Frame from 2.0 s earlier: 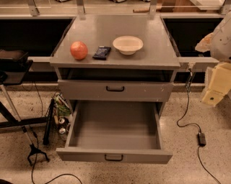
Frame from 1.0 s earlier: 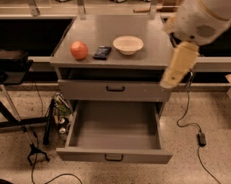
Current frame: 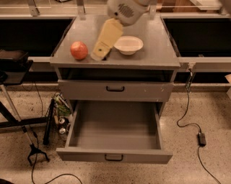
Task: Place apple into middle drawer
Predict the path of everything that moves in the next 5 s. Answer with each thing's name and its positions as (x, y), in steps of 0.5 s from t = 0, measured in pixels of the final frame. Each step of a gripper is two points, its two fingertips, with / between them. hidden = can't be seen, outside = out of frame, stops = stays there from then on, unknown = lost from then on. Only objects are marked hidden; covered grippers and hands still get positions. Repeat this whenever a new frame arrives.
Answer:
robot gripper with yellow fingers: (96, 58)/(104, 50) (77, 43)/(87, 36) (59, 27)/(71, 22) (66, 37)/(76, 31) (73, 47)/(80, 39) (75, 53)/(80, 44) (74, 54)/(79, 44) (68, 55)/(73, 44) (64, 54)/(69, 43) (61, 52)/(67, 42) (61, 51)/(67, 42)

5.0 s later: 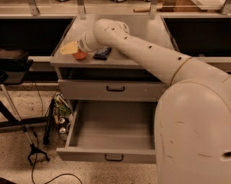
red apple: (80, 51) (78, 51) (81, 49) (88, 52) (97, 63) (107, 79) (116, 101) (115, 108) (113, 110) (114, 114) (115, 119)
robot gripper with yellow fingers: (61, 51)/(67, 42) (64, 49)/(69, 44) (68, 47)/(72, 43) (74, 49)/(78, 45) (82, 60)/(86, 55) (92, 76)/(95, 70) (102, 101)/(105, 95) (102, 108)/(104, 102) (100, 110)/(102, 103) (102, 115)/(104, 109) (103, 119)/(105, 113)

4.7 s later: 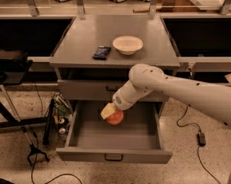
red apple: (114, 116) (115, 120) (115, 124) (115, 128) (114, 133) (113, 133) (111, 134) (112, 131) (114, 128) stops
robot gripper with yellow fingers: (102, 116)/(105, 111) (103, 120)/(105, 115) (104, 124)/(106, 119) (104, 128)/(106, 123) (105, 132)/(106, 127) (103, 133)/(105, 127) (101, 134)/(103, 127) (98, 135)/(101, 126) (96, 135)/(100, 124) (98, 133)/(101, 122) (102, 125)/(105, 114)

